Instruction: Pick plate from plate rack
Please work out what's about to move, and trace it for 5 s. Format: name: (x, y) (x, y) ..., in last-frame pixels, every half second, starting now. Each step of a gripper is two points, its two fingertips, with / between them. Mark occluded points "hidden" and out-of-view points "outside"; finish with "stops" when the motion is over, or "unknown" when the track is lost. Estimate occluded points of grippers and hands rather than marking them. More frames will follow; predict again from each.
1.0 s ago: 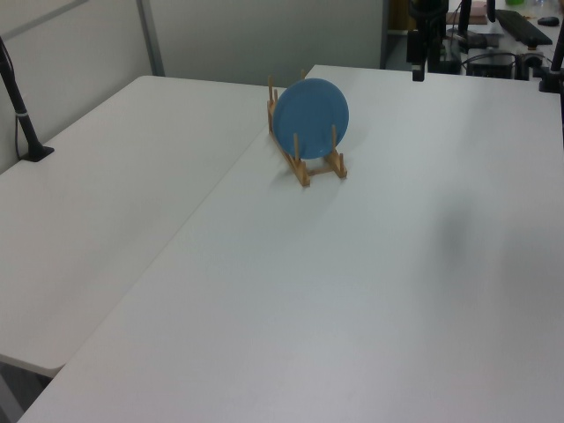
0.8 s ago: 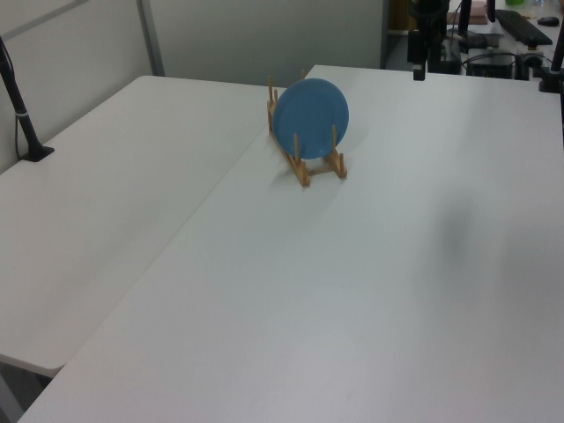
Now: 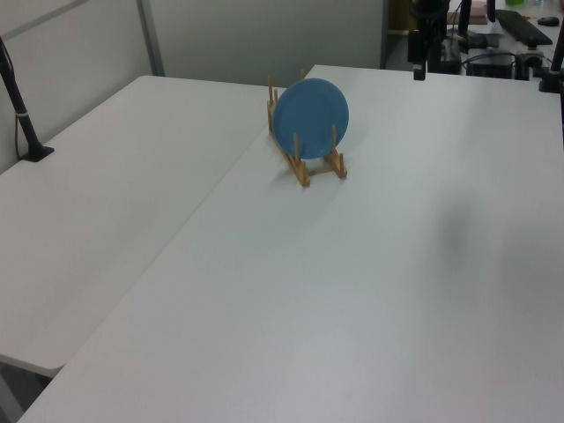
blue plate: (310, 119) (310, 119) (310, 119) (310, 119) (310, 119) (310, 119) (308, 117) (304, 108) (304, 83) (306, 60) (318, 85)
gripper: (435, 62)/(420, 79) (421, 51)/(405, 67) (387, 40)/(369, 56) (357, 43)/(334, 61) (340, 66)/(325, 80) (336, 80)/(327, 90) (336, 85)/(329, 93) (332, 82)/(331, 84) (334, 53)/(333, 55) (336, 34)/(335, 35) (349, 65)/(347, 66)

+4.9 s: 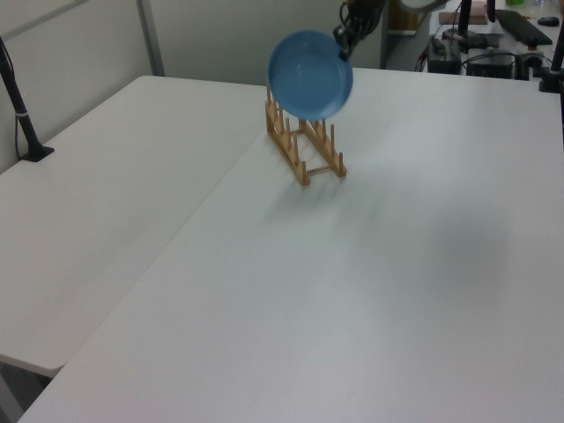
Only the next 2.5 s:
blue plate: (310, 76) (359, 135) (389, 183) (419, 209) (427, 216) (427, 218)
gripper: (345, 58)/(344, 59) (378, 107)/(377, 108) (397, 154)/(397, 155) (412, 181)/(413, 181) (415, 187)/(417, 190) (401, 140)/(407, 159)

